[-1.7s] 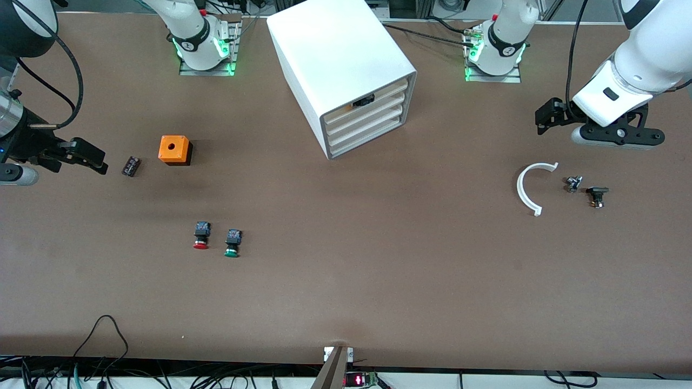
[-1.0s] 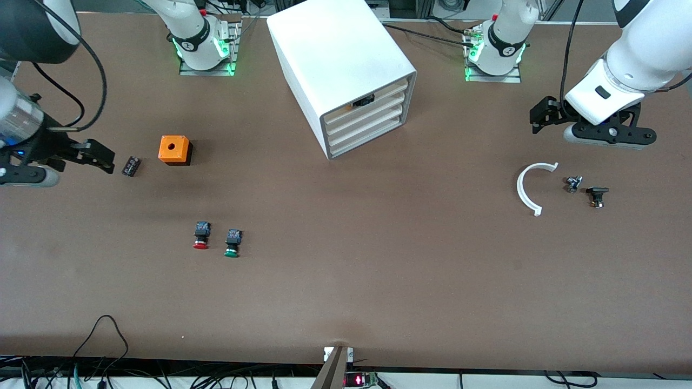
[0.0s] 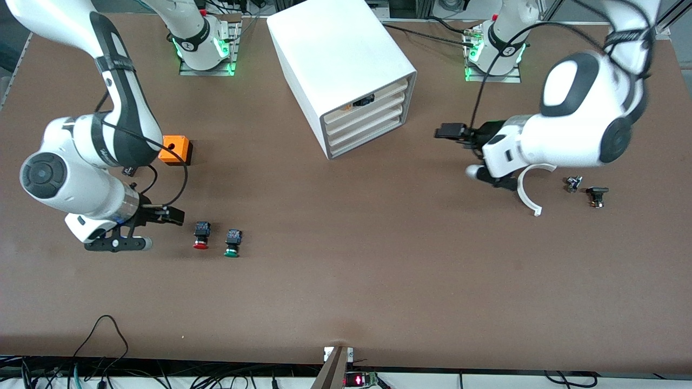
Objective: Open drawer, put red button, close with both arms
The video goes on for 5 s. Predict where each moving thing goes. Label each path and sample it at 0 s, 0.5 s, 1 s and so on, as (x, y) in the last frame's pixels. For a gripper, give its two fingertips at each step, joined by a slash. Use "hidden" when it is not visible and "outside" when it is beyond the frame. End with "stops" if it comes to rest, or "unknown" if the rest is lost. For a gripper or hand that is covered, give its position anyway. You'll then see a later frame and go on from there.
red push button: (202, 234) (202, 234) (202, 234) (202, 234) (200, 237) (197, 239) (197, 238) (223, 222) (264, 203) (313, 177) (351, 162)
white drawer: (349, 84) (349, 84) (349, 84) (349, 84) (349, 84) (361, 102) (376, 126) (380, 135) stops
robot's left gripper: (439, 134)/(466, 144) (393, 139)/(408, 153) (383, 123)/(389, 138) (372, 107)/(374, 120) (369, 105)/(371, 113) (371, 112)/(371, 114) (399, 149)/(400, 151) (403, 160)/(404, 164) (413, 156)/(423, 165) (438, 154)/(462, 158) (467, 159)/(503, 164)
robot's right gripper: (144, 222)/(178, 221) (167, 234)/(198, 234) (181, 233)/(210, 233) (189, 230)/(209, 229) (194, 231)/(206, 231) (193, 236)/(205, 237) (192, 230)/(205, 233) (218, 212)/(231, 218) (261, 193)/(273, 201) (313, 164)/(324, 174) (367, 143)/(376, 154)

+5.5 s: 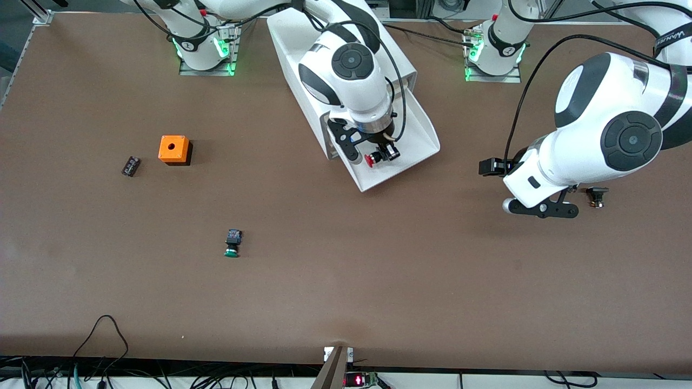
red push button: (379, 156) (384, 159) (387, 161) (387, 161) (387, 161) (387, 161) (380, 152) (366, 130) (359, 118) (356, 114) (356, 113)
white drawer: (381, 136) (381, 136) (381, 136) (381, 136) (381, 136) (380, 136) (373, 125) (360, 102) (352, 89) (350, 85) (349, 84)
robot's left gripper: (484, 172)/(523, 175) (458, 180)/(495, 177) (447, 188)/(482, 183) (446, 188)/(482, 182) (434, 207)/(465, 196) (403, 199)/(429, 187) (378, 175)/(404, 164) (363, 152)/(390, 143) (356, 135)/(383, 126) (353, 132)/(380, 123) (361, 143)/(389, 134)
robot's right gripper: (383, 147)/(390, 158) (389, 149)/(396, 159) (385, 148)/(398, 170) (358, 177)/(374, 204) (289, 214)/(309, 238) (210, 224)/(235, 242) (147, 206)/(180, 213) (106, 189)/(144, 192) (95, 173)/(135, 174) (87, 171)/(126, 173) (77, 157)/(118, 160)

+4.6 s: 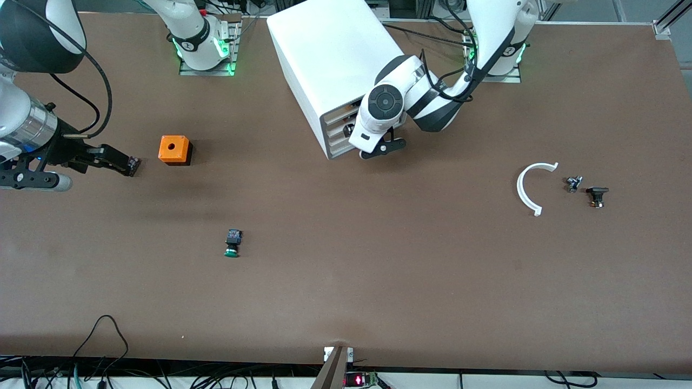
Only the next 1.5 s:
robot's left gripper: (353, 132)/(380, 123) (367, 147)/(397, 138) (425, 163)/(460, 161) (521, 163)/(562, 168)
robot's right gripper: (87, 170)/(126, 172) (75, 157)/(117, 160) stops

